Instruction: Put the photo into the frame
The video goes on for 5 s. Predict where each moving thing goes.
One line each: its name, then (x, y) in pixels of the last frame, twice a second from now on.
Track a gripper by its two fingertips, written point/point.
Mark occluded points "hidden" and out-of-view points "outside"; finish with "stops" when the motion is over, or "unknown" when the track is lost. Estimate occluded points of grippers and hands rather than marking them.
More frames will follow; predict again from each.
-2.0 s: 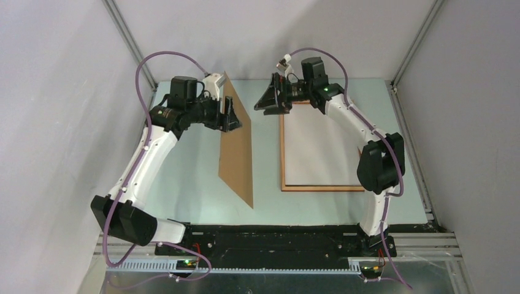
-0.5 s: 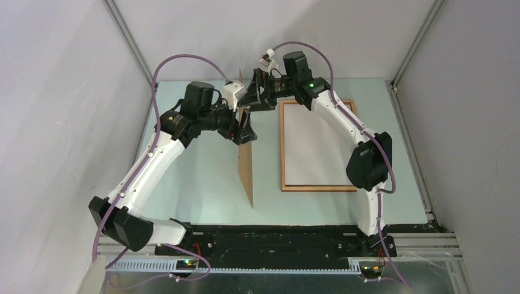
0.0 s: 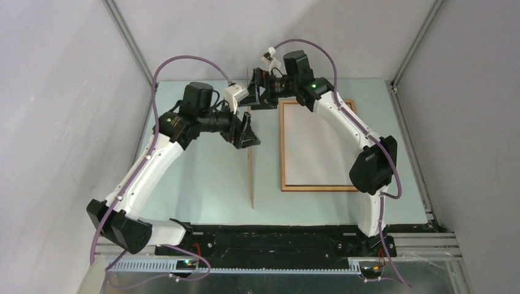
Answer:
brown backing board: (250, 144) (254, 144) (265, 144) (268, 144) (270, 144) (273, 143) (280, 141) (295, 139) (314, 123) (332, 121) (344, 128)
robot's left gripper: (247, 129)/(260, 142) (245, 130)/(258, 143) (236, 131)/(251, 146) (236, 131)/(252, 145) (233, 131)/(249, 146) (233, 132)/(249, 147) (232, 132)/(248, 147) (234, 133)/(250, 147) (239, 127)/(254, 141) (241, 123)/(257, 137) (242, 121)/(258, 134)
robot's right gripper: (238, 105)/(251, 108) (242, 110)/(258, 111) (253, 112)/(268, 111) (258, 117)/(271, 117) (273, 122)/(277, 122) (278, 122)/(280, 122) (288, 119)/(288, 119) (309, 122)/(309, 122) (338, 108)/(338, 108) (363, 110)/(363, 110) (373, 118)/(373, 118)

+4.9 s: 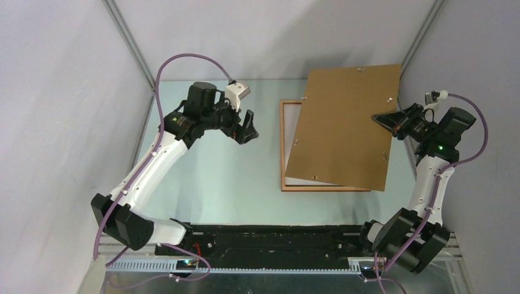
brown backing board: (345, 128) (342, 131) (338, 135) (335, 140) (332, 143) (329, 141) (328, 141) (328, 141) (324, 144) (320, 145) (317, 143)
robot's left gripper: (242, 121)/(258, 134) (241, 124)/(258, 136) (238, 130)/(255, 143) (240, 129)/(257, 141) (259, 114)/(276, 120) (274, 127)/(291, 130) (277, 127)/(294, 131) (277, 129)/(295, 132) (278, 129)/(296, 132) (278, 130)/(297, 131) (287, 141)/(307, 140)
robot's right gripper: (373, 116)/(373, 116) (370, 118)/(370, 118) (361, 120)/(361, 120) (355, 123)/(355, 123) (351, 127)/(351, 127) (347, 123)/(347, 123) (345, 122)/(345, 122) (345, 123)/(345, 123) (344, 127)/(344, 127) (341, 132)/(341, 132) (338, 131)/(338, 131)

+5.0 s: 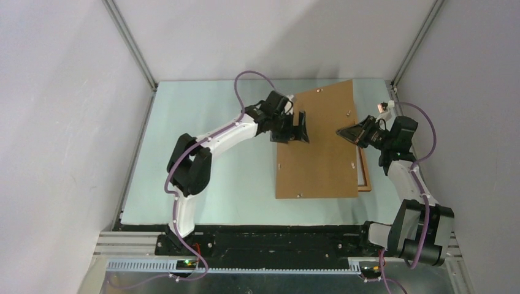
brown backing board: (317, 143) (324, 140) (330, 137) (324, 141) (321, 143) (321, 142) (322, 141) (325, 138) stops
robot's left gripper: (288, 141)/(307, 141) (284, 132)/(304, 132) (261, 112)/(281, 114) (267, 120)/(287, 122) (273, 128)/(293, 132) (276, 131)/(296, 136) (282, 133)/(301, 138) (274, 120)/(294, 126) (266, 113)/(286, 117) (275, 123)/(294, 126) (279, 123)/(298, 128)
robot's right gripper: (338, 131)/(338, 131) (352, 126)/(352, 126) (356, 122)/(356, 122) (345, 127)/(345, 127) (341, 127)/(341, 127) (341, 127)/(341, 127) (342, 126)/(342, 126) (347, 124)/(347, 124) stops

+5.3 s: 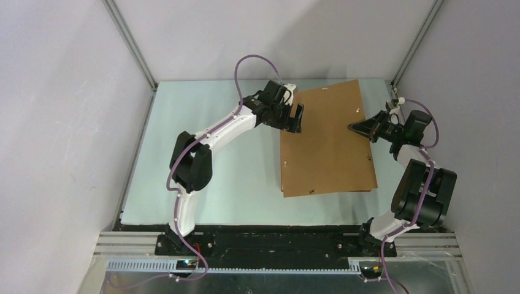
robot's left gripper: (281, 126)/(301, 131) (283, 129)/(302, 135) (283, 129)/(302, 136) (270, 113)/(290, 120) (262, 116)/(281, 121) stops

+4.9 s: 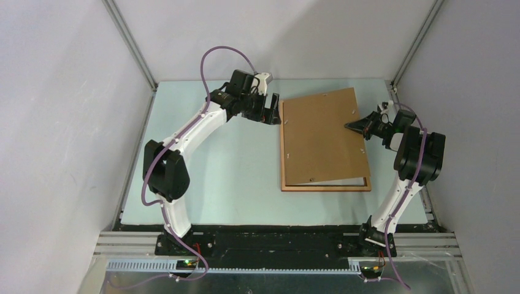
robot's right gripper: (346, 125)/(346, 125) (345, 125)/(345, 125) (344, 127)/(344, 127) (344, 128)/(344, 128) (344, 129)/(344, 129) (343, 130)/(344, 133) (342, 132)/(345, 138) (337, 133)/(343, 140) (336, 132)/(347, 140) (337, 135)/(353, 140) (346, 133)/(364, 137)

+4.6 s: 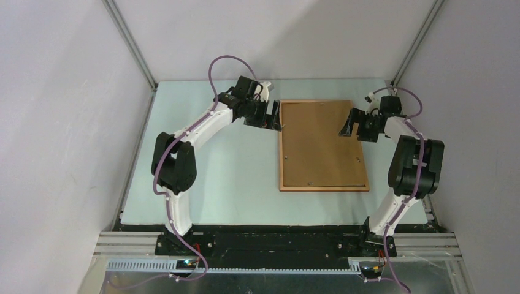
brown backing board: (322, 144) (320, 145) (320, 145) (319, 145) (315, 143) (306, 143) (293, 145) (284, 148) (282, 152) stops
wooden picture frame: (320, 145) (320, 145) (320, 145) (319, 145) (315, 144) (306, 144) (293, 146) (284, 150) (282, 154) stops
robot's left gripper: (262, 126)/(280, 129) (261, 127)/(279, 130) (260, 126)/(278, 129) (258, 128)/(277, 131) (251, 132)/(270, 135) (245, 130)/(264, 134) (232, 129)/(252, 131) (231, 139)/(250, 140) (233, 137)/(249, 138) (236, 138)/(246, 138) (239, 136)/(244, 136)
robot's right gripper: (340, 134)/(357, 138) (347, 134)/(365, 137) (349, 142)/(360, 144) (356, 142)/(359, 143) (354, 143)/(356, 143) (343, 144)/(346, 144) (328, 145)/(330, 145) (321, 147)/(323, 147) (319, 150)/(321, 150) stops

